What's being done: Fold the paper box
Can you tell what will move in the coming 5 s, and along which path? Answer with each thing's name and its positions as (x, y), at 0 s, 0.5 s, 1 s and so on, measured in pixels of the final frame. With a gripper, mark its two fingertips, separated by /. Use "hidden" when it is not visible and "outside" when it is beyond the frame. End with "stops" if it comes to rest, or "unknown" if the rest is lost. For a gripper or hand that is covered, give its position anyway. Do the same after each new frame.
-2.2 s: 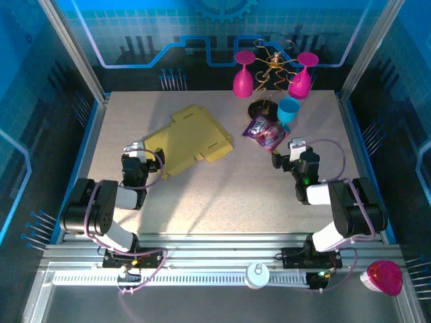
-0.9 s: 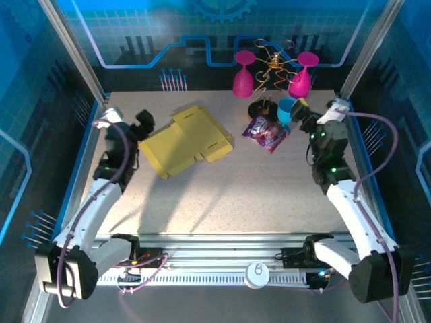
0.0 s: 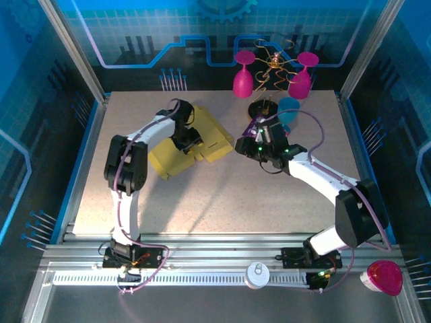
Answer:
yellow and white paper box: (188, 140) (190, 157) (188, 163) (191, 164) (192, 164) (194, 163) (197, 154) (195, 146) (193, 140) (191, 134) (196, 132)
robot's left gripper: (193, 151)/(199, 147) (194, 176)/(199, 176) (192, 164)/(199, 162) (188, 178)/(194, 175) (191, 178)/(197, 176) (192, 178)/(198, 176) (190, 166)/(200, 161) (191, 151)/(199, 134) (200, 152)/(203, 132) (204, 133)/(204, 130) (201, 120)/(201, 119)
robot's right gripper: (237, 146)/(246, 150) (247, 148)/(256, 153) (237, 160)/(247, 165) (229, 172)/(238, 176) (227, 177)/(234, 181) (229, 177)/(233, 180) (233, 171)/(233, 171) (229, 139)/(229, 140) (218, 133)/(218, 133) (217, 134)/(217, 134) (245, 107)/(244, 126)

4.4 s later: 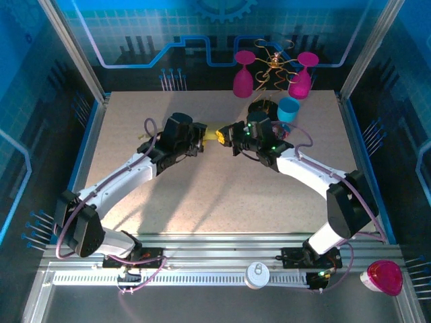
yellow and white paper box: (191, 135) (195, 133) (199, 131) (201, 127) (202, 122) (207, 120) (218, 119) (234, 125) (255, 154) (246, 159) (241, 158)
robot's left gripper: (204, 139)/(206, 130) (201, 122)/(201, 122) (203, 116)/(203, 115) (201, 110)/(201, 110) (201, 109)/(201, 109) (200, 110)/(200, 110) (199, 119)/(198, 110) (162, 142)/(164, 121) (163, 140)/(166, 125) (204, 132)/(206, 120) (209, 143)/(212, 131)
robot's right gripper: (217, 134)/(217, 134) (234, 112)/(234, 130) (241, 116)/(239, 131) (244, 127)/(242, 140) (233, 115)/(230, 123) (233, 114)/(232, 119) (235, 113)/(234, 114) (255, 99)/(254, 99) (252, 122)/(252, 123) (237, 125)/(237, 125) (235, 123)/(236, 123)

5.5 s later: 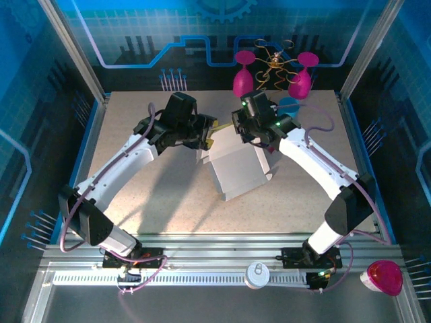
yellow and white paper box: (237, 157) (240, 155) (240, 155) (240, 155) (236, 155) (231, 157) (225, 159) (221, 161) (220, 161) (219, 161) (217, 160)
robot's left gripper: (212, 141)/(216, 126) (206, 137)/(209, 121) (215, 131)/(219, 117) (216, 134)/(220, 122) (217, 132)/(218, 128) (211, 132)/(212, 132) (204, 137)/(204, 137) (201, 137)/(201, 137) (199, 138)/(199, 138) (198, 137)/(198, 137) (158, 149)/(160, 139)
robot's right gripper: (235, 122)/(235, 123) (239, 122)/(239, 122) (238, 122)/(238, 122) (237, 121)/(237, 121) (237, 122)/(237, 122) (236, 120)/(237, 129) (227, 122)/(228, 131) (225, 123)/(225, 129) (225, 127)/(225, 129) stops

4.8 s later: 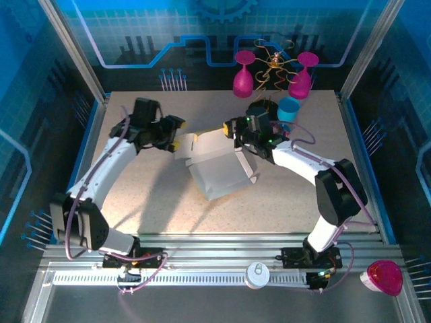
yellow and white paper box: (217, 161) (216, 158) (216, 155) (217, 153) (217, 150) (217, 149) (217, 148) (219, 149) (218, 149) stops
robot's left gripper: (179, 142)/(184, 127) (170, 162)/(170, 161) (182, 163)/(182, 162) (183, 160)/(182, 154) (188, 160)/(187, 151) (192, 160)/(191, 150) (192, 159)/(194, 147) (190, 158)/(196, 147) (184, 161)/(194, 152) (184, 152)/(195, 143) (171, 153)/(180, 146)
robot's right gripper: (225, 126)/(225, 127) (225, 124)/(225, 124) (228, 121)/(228, 121) (232, 118)/(232, 119) stops

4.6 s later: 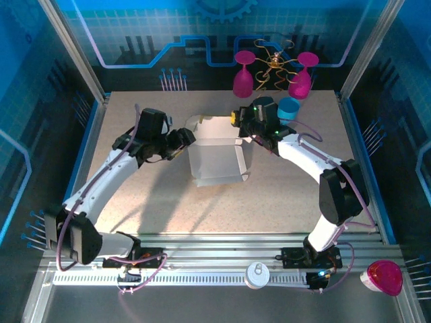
yellow and white paper box: (215, 149) (215, 150) (214, 152) (213, 154) (211, 154) (209, 155) (207, 156) (205, 157) (207, 159) (209, 157) (211, 156)
robot's left gripper: (183, 149)/(194, 141) (160, 148)/(168, 141) (169, 138)/(178, 135) (169, 139)/(184, 142) (178, 139)/(180, 139) (179, 137)/(180, 137) (143, 144)/(156, 137) (149, 160)/(156, 151) (156, 159)/(159, 156) (165, 166)/(168, 166) (173, 165)/(178, 167)
robot's right gripper: (232, 116)/(232, 116) (232, 116)/(232, 117) (227, 116)/(227, 117) (225, 118)/(225, 118) (224, 118)/(224, 119) (222, 119)/(222, 119) (205, 126)/(205, 126) (203, 132)/(203, 133) (203, 136)/(203, 136) (204, 132)/(204, 132) (203, 132)/(203, 132)

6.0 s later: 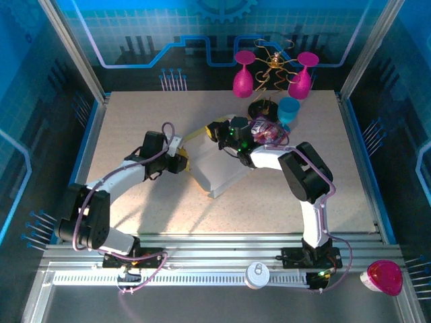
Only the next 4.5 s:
robot's left gripper: (181, 160)/(186, 162) (185, 157)/(191, 159) (185, 155)/(192, 156) (185, 152)/(190, 153) (186, 150)/(190, 150) (182, 149)/(190, 150) (183, 154)/(192, 156) (169, 155)/(174, 155) (173, 157)/(182, 158) (177, 148)/(186, 149)

